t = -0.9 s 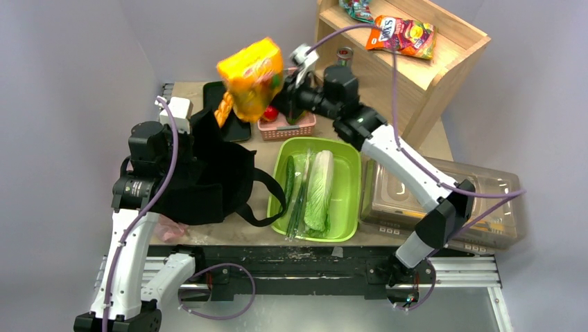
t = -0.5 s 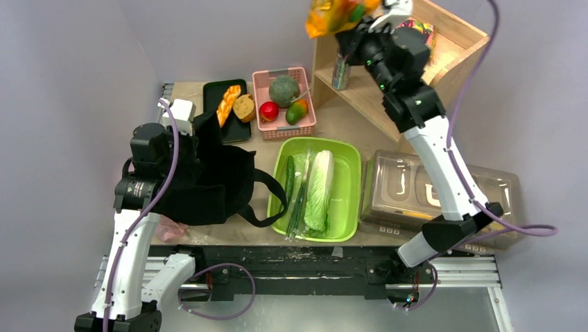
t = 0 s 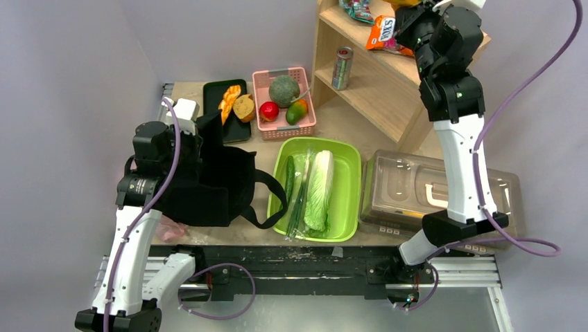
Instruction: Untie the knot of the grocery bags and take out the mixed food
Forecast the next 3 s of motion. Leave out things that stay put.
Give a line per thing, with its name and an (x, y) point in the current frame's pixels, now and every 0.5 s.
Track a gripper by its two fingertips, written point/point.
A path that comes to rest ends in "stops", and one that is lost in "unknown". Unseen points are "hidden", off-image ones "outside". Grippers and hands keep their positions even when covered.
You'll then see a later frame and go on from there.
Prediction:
orange snack bag: (402, 1) (372, 5) (381, 9) (388, 8) stops
black fabric tote bag: (203, 180) (203, 180) (201, 177) (186, 169) (167, 164) (163, 165) (160, 166)
robot's left gripper: (201, 138)/(202, 138) (201, 138)/(202, 138) (200, 138)/(201, 138) (174, 123)/(175, 123) (126, 143)/(159, 138) (112, 70)/(154, 76) (211, 118)/(237, 134)
robot's right gripper: (400, 9)/(401, 10) (368, 13)/(385, 23) outside/(394, 6) (328, 55)/(349, 47) (325, 89)/(346, 76) (329, 111)/(352, 94) (343, 136)/(367, 121)

